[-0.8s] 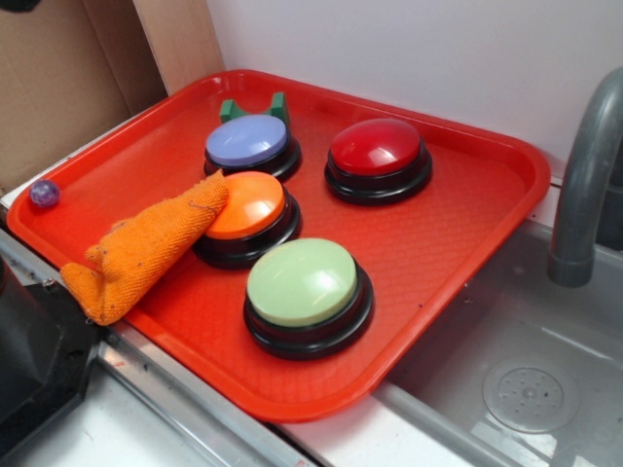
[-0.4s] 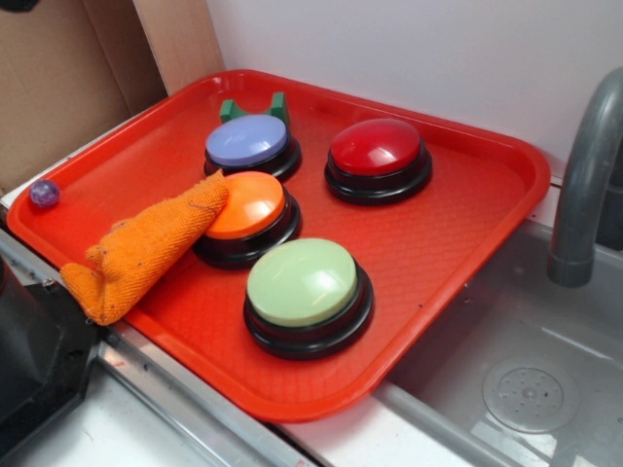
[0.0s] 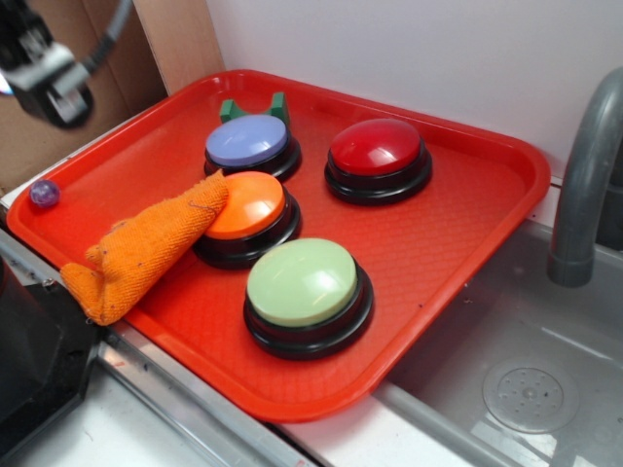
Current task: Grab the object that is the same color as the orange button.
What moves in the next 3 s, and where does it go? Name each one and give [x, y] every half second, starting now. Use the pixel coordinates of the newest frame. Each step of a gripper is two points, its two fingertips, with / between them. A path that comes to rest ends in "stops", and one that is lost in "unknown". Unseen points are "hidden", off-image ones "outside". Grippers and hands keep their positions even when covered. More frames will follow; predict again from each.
orange cloth: [143, 248] [143, 248] [143, 250] [140, 249] [136, 248] [147, 170] [146, 51]
red block: hidden hidden hidden hidden hidden [169, 213] [141, 264]
robot's right gripper: [25, 94]/[77, 118] [92, 204]/[147, 230] [130, 264]/[183, 292] [126, 272]/[163, 288] [128, 271]/[148, 280] [132, 195]/[150, 200] [133, 49]/[151, 51]

